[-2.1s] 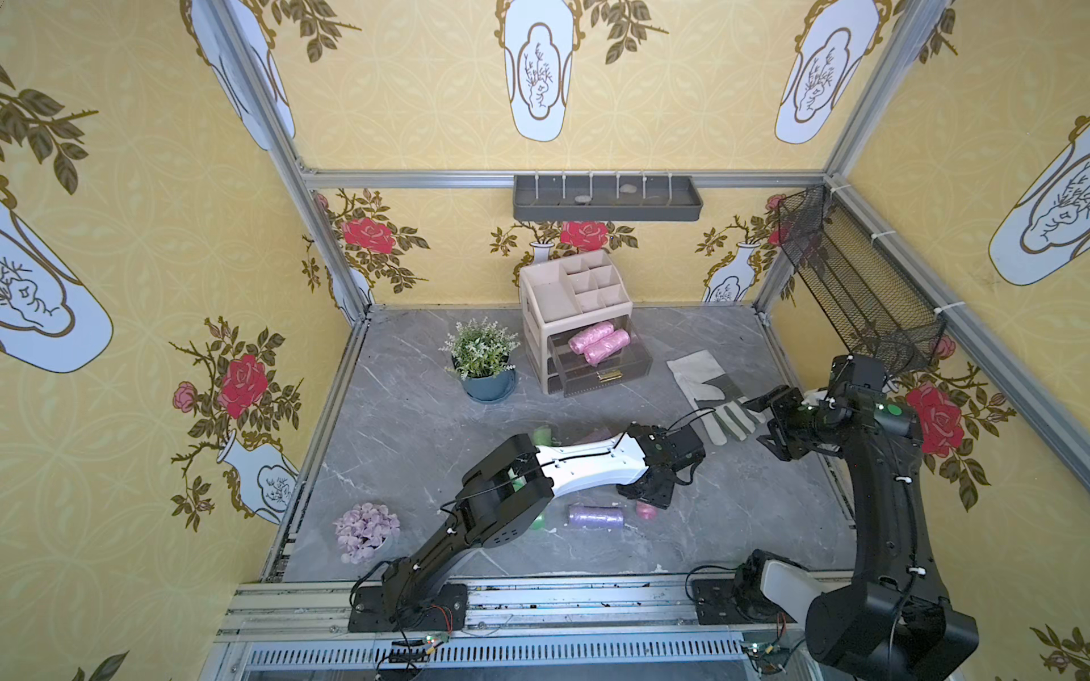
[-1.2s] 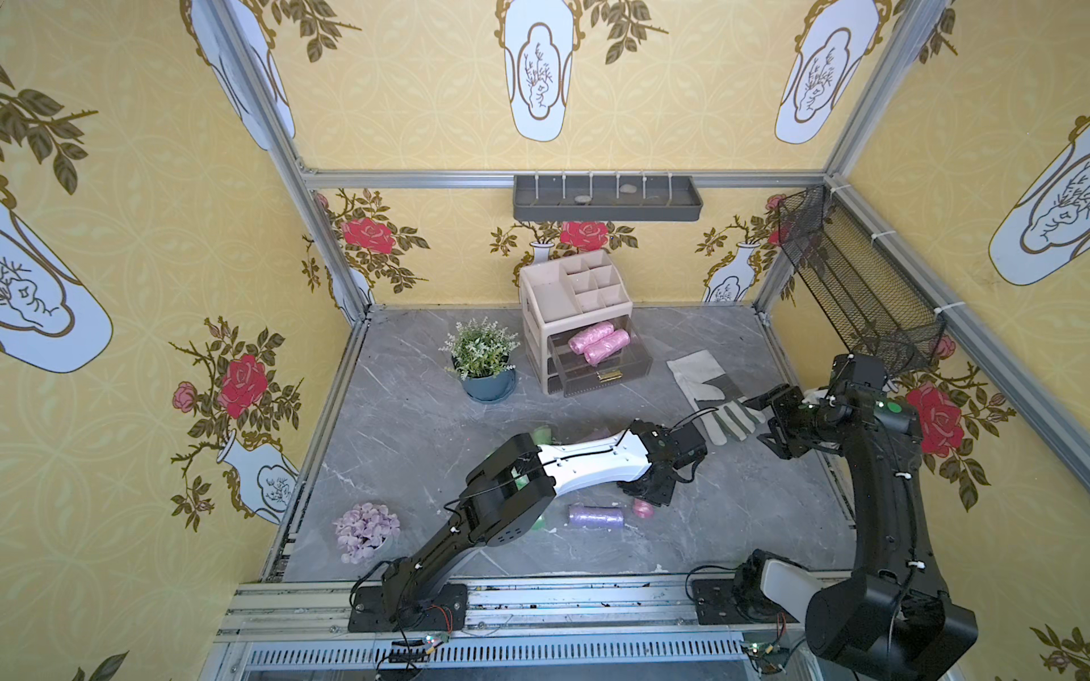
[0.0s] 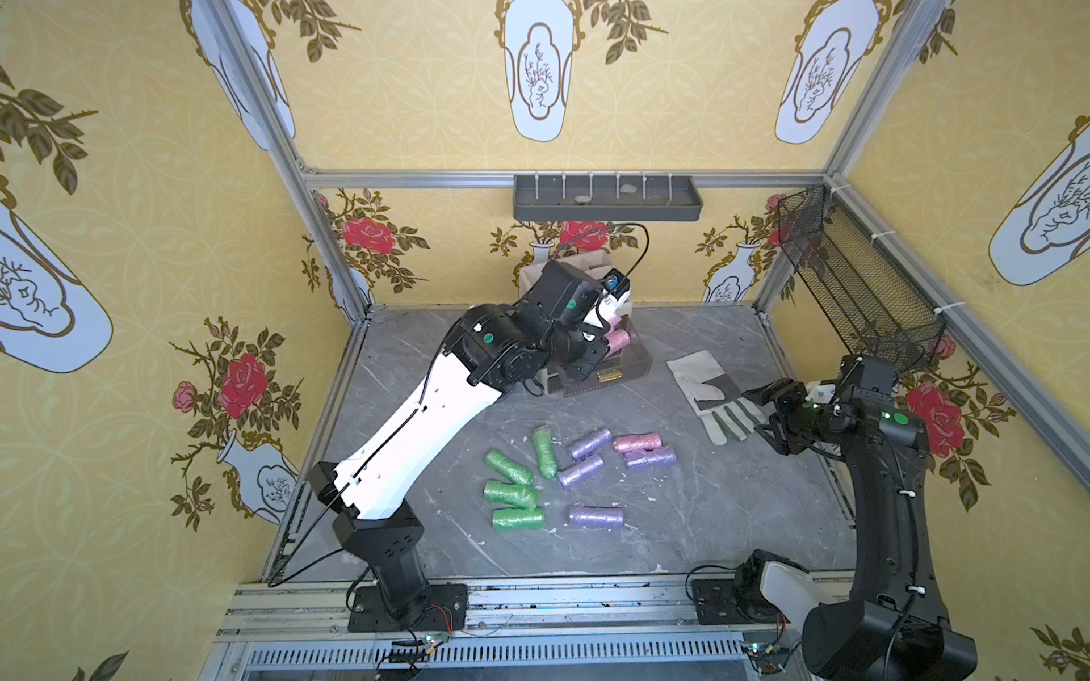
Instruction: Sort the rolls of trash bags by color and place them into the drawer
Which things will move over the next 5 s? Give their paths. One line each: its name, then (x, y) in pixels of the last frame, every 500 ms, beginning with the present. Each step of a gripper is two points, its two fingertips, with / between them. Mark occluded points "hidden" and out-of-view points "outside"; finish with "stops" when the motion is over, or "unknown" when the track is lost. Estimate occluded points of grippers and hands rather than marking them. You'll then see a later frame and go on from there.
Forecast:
robot's left gripper: (590, 335)/(597, 341) (600, 343)/(605, 350) (609, 346)/(612, 353) (613, 347)/(616, 353) (611, 346)/(617, 357) (611, 342)/(619, 357) (612, 327)/(621, 344) (589, 284)/(607, 305) (486, 301)/(525, 319) (417, 367)/(462, 372) (409, 400)/(452, 402)
robot's right gripper: (744, 394)/(755, 425) (742, 398)/(752, 429) (740, 399)/(751, 430) (737, 405)/(747, 436) (734, 406)/(745, 437) (734, 408)/(744, 438) (735, 405)/(746, 435) (737, 396)/(748, 427) (703, 400)/(716, 431) (669, 413)/(678, 439) (648, 414)/(653, 434)

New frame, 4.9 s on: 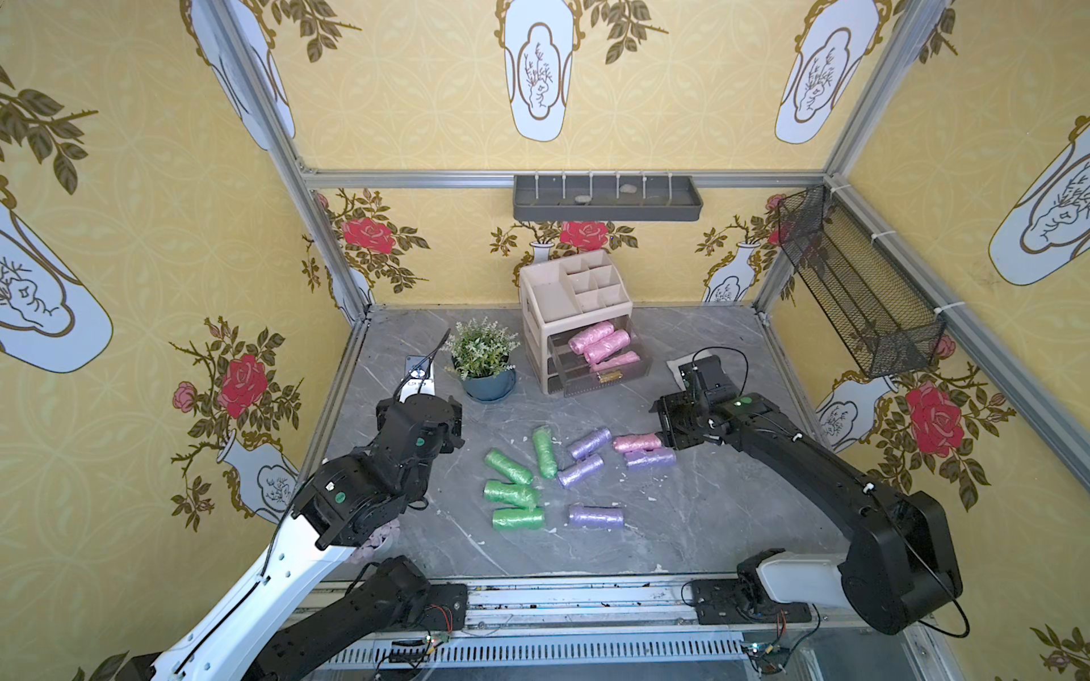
pink trash bag roll: (637, 443) (637, 443) (637, 443) (637, 444) (637, 444) (637, 443) (657, 434) (710, 398) (689, 341) (632, 328) (591, 344)
robot's right gripper: (651, 412)/(656, 433) (639, 421)/(643, 441) (636, 426)/(640, 447) (637, 432)/(641, 455) (635, 433)/(639, 453) (638, 438)/(640, 450) (662, 430)/(664, 440) (716, 391)/(720, 401) (686, 330)/(694, 335) (620, 321)/(630, 321) (580, 338)/(589, 335)

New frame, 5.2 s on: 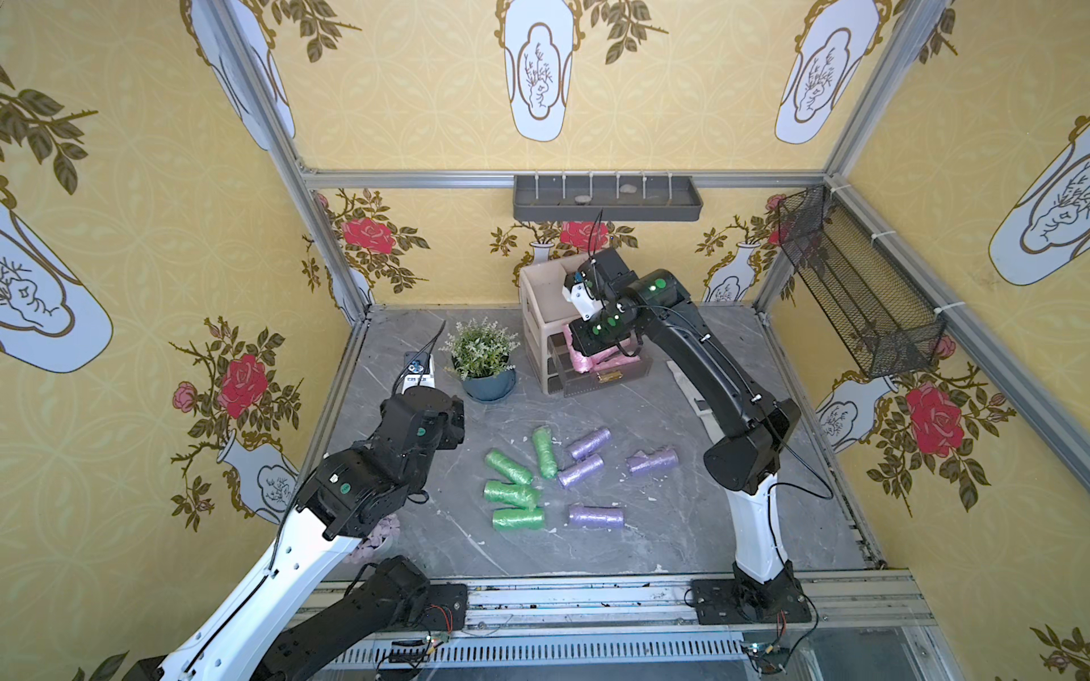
pink trash bag roll: (577, 349) (574, 354) (575, 357) (575, 359) (574, 359) (574, 359) (574, 359) (574, 359) (574, 359) (568, 362) (561, 366)
robot's left gripper: (413, 399)/(455, 399) (413, 400)/(455, 401) (414, 401)/(456, 401) (413, 401)/(455, 401) (430, 370)/(470, 371) (487, 281)/(522, 283) (499, 283)/(532, 283) (507, 275)/(535, 271) (515, 280)/(535, 275) (524, 286)/(532, 283) (528, 285)/(531, 284)
robot's right gripper: (574, 347)/(583, 343) (572, 357)/(581, 353) (576, 359)/(585, 355) (568, 358)/(584, 352) (583, 332)/(604, 327) (660, 348)/(682, 354) (673, 361)/(694, 368) (671, 369)/(692, 377) (664, 384)/(682, 392) (659, 386)/(677, 394) (620, 406)/(634, 411)

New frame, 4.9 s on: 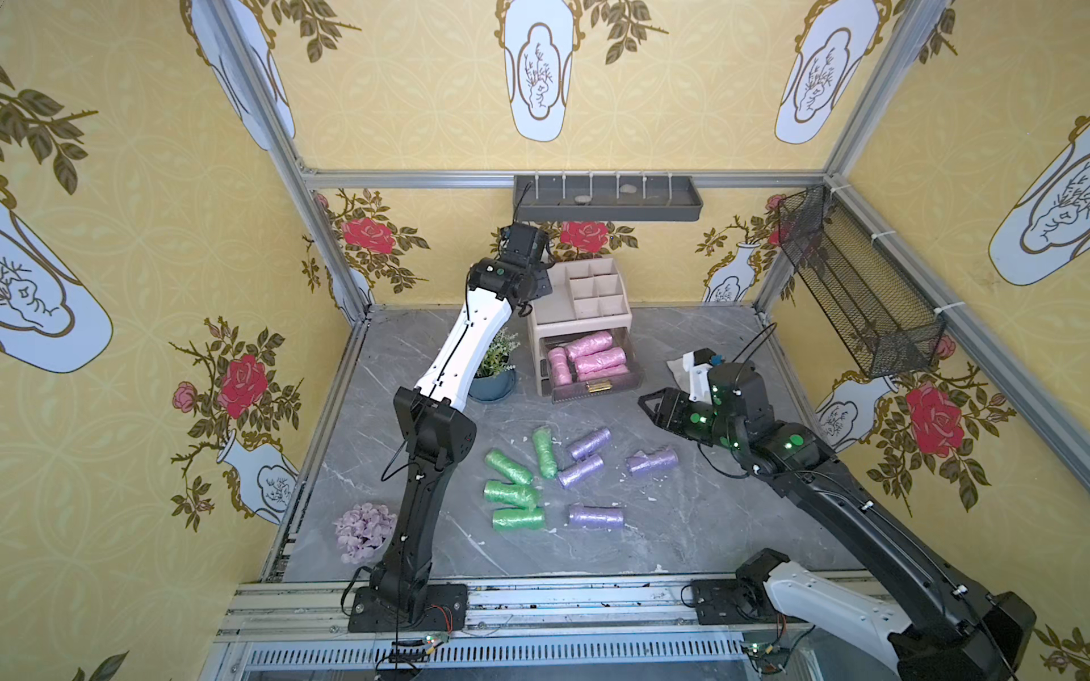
pink trash bag roll: (560, 366) (563, 366) (563, 361) (560, 349) stops
translucent drawer with gold handle: (591, 366) (591, 366) (590, 361) (586, 350) (582, 342) stops
robot's right gripper: (639, 401)/(654, 407) (601, 407)/(614, 412) (596, 385)/(609, 391) (589, 362)/(601, 368) (587, 347)/(598, 353) (582, 332)/(593, 338) (580, 330)/(592, 337) (606, 358)/(618, 367) (596, 370)/(600, 382) (587, 355)/(588, 368) (585, 357)/(586, 368)

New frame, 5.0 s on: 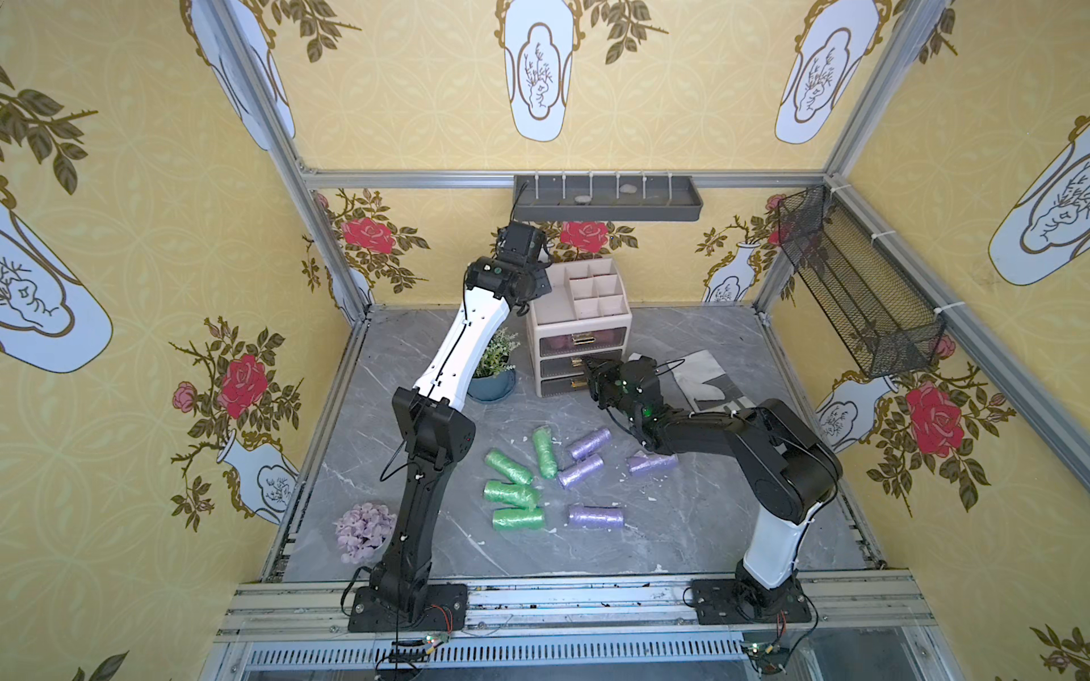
translucent drawer with gold handle: (581, 363) (582, 361) (582, 359) (585, 359) (588, 360) (591, 365) (594, 372) (598, 378) stops
robot's right gripper: (585, 358)/(586, 368) (586, 355)/(586, 362) (587, 352)/(586, 356) (589, 353)/(588, 356) (592, 357)/(592, 361) (594, 366)/(594, 369) (600, 376)/(600, 380) (606, 389)/(606, 392) (608, 397)/(608, 401) stops

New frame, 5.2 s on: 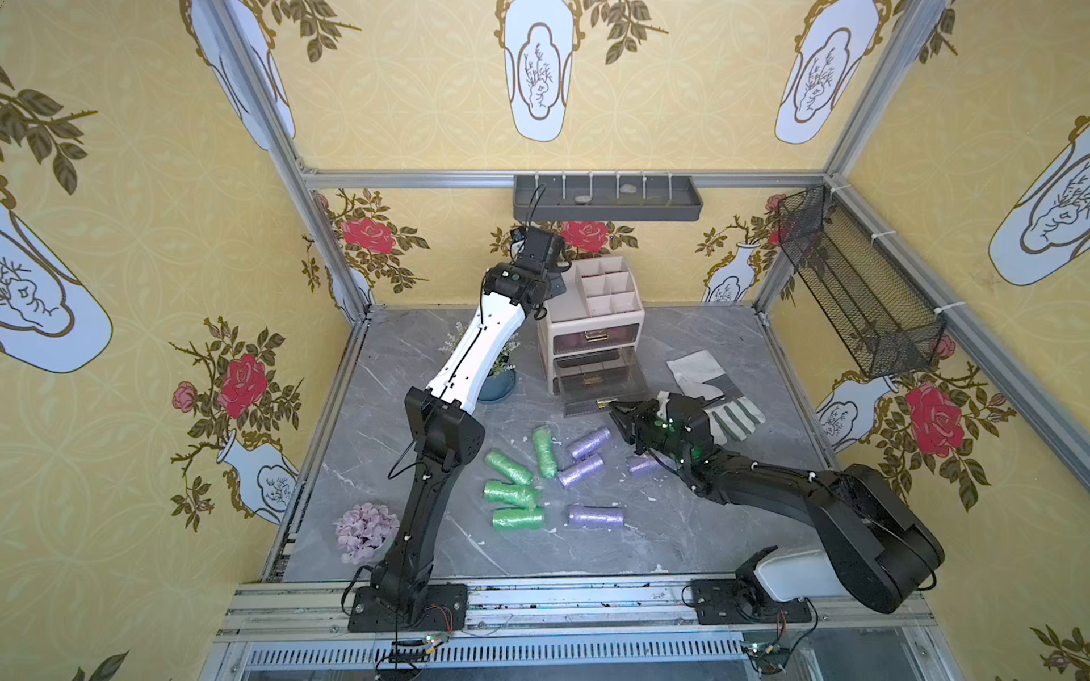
purple trash bag roll: (652, 461) (652, 461) (652, 461) (652, 461) (652, 461) (652, 461) (652, 461) (652, 461) (652, 456) (651, 432) (649, 407)
robot's left gripper: (541, 285)/(544, 284) (529, 298)/(549, 290) (513, 290)/(542, 281) (440, 348)/(483, 340) (397, 409)/(449, 398) (396, 414)/(448, 403) stops
robot's right gripper: (610, 404)/(611, 412) (615, 398)/(617, 416) (658, 382)/(664, 406) (689, 418)/(698, 447) (658, 441)/(668, 471) (655, 448)/(664, 478) (653, 449)/(660, 475) (649, 453)/(656, 475) (650, 456)/(654, 472) (653, 458)/(656, 467) (656, 416)/(659, 423)

